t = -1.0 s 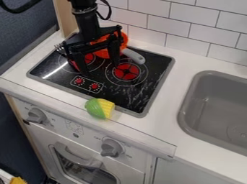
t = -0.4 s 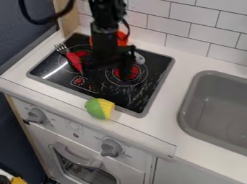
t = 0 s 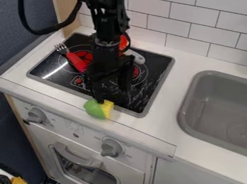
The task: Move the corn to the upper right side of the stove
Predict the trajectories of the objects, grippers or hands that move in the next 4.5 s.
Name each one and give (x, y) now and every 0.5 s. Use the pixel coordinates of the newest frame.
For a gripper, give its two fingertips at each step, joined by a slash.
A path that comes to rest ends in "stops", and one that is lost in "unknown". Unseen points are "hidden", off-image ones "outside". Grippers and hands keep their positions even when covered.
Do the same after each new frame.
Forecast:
yellow and green toy corn: (99, 109) (97, 105) (95, 103) (96, 103) (99, 100) (109, 93) (135, 73) (175, 61) (178, 64) (175, 70)
black robot gripper: (100, 103)/(126, 91) (92, 110)/(117, 98) (86, 114)/(112, 102) (87, 113)/(112, 102) (90, 111)/(111, 104) (98, 103)/(123, 98) (122, 80)/(150, 76) (164, 69)/(188, 68) (166, 70)/(190, 72) (164, 72)/(190, 75)

